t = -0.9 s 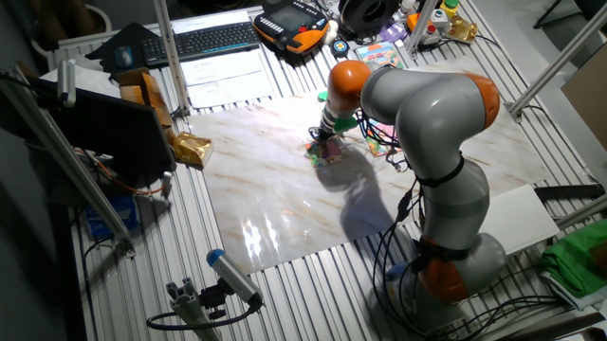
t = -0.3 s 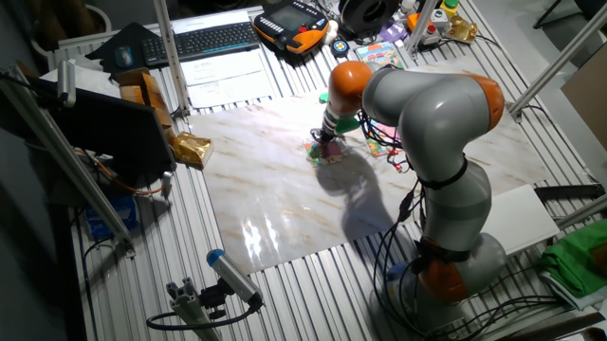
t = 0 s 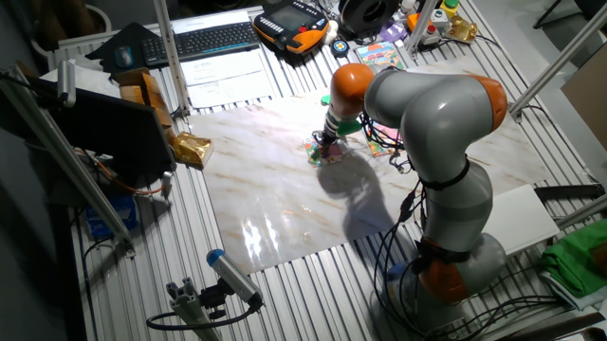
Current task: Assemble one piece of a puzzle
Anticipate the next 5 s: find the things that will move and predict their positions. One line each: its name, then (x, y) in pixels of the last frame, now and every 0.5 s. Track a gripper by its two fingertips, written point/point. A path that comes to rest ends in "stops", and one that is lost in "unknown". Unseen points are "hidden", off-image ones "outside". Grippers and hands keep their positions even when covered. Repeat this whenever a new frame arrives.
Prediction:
robot gripper: (323, 155)/(326, 156) (323, 155)/(326, 156) (322, 155)/(325, 156) (322, 155)/(325, 156) (322, 155)/(325, 156) (322, 154)/(324, 155) (320, 151)/(322, 152) (320, 148)/(323, 149) (325, 141)/(328, 141) (340, 128)/(343, 129) (347, 121)/(351, 122)

